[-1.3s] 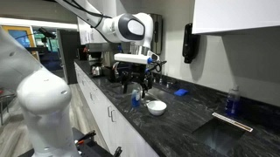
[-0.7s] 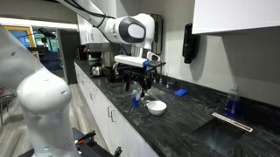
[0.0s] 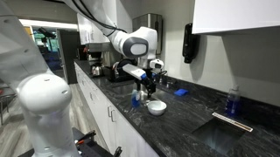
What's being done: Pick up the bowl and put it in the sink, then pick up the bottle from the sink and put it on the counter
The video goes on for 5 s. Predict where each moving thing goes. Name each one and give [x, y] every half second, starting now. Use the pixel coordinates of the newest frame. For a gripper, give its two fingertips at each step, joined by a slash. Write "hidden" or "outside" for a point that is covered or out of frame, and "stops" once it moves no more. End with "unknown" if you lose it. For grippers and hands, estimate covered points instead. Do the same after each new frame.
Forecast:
white bowl: [157, 108] [157, 108] [157, 108] [157, 108] [158, 107] [162, 105] [166, 104] [167, 101] [162, 99] [156, 96] [154, 95]
gripper: [149, 97]/[139, 91] [152, 100]/[143, 94] [156, 103]/[148, 97] [159, 106]/[150, 100] [158, 107]/[153, 104] [159, 104]/[157, 103] [163, 102]/[162, 101] [165, 99]/[164, 99] [156, 95]/[156, 95] [150, 93]/[150, 93] [149, 93]/[149, 92]

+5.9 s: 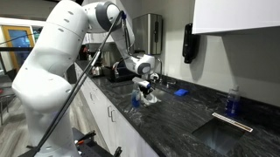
white bowl: [149, 99] [148, 103] [148, 107] stops
gripper: [145, 97]/[145, 97] [144, 103]/[143, 103] [145, 106]/[144, 106] [146, 107]/[145, 106] [146, 107]/[145, 107] [149, 107]/[144, 106] [149, 105]/[140, 104] [148, 98]/[139, 96] [146, 92]/[136, 92] [140, 89]/[130, 88] [137, 86]/[128, 85]

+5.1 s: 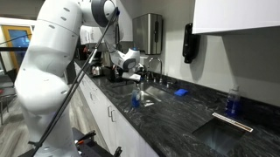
blue dish soap bottle: [136, 96] [136, 96] [136, 96] [136, 96] [136, 96] [136, 95] [135, 88] [129, 81] [124, 78] [121, 76] [118, 76]
gripper: [137, 86]/[127, 84] [136, 86]/[127, 84] [139, 88]/[130, 87] [139, 90]/[131, 88] [139, 91]/[135, 90] [139, 89]/[137, 89] [138, 85]/[136, 84] [131, 79]/[129, 78] [128, 74]/[126, 73] [121, 73]/[119, 73] [121, 72]/[119, 72]

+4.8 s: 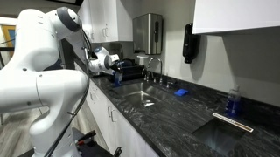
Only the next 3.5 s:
blue dish soap bottle: [119, 76] [118, 76] [117, 75] [115, 76] [113, 77] stops
gripper: [121, 72]/[118, 72] [121, 72]/[119, 72] [120, 71]/[118, 71] [115, 71]/[113, 71] [115, 72]/[113, 72] [115, 72]/[112, 72] [117, 69]/[110, 69] [115, 68]/[109, 68]

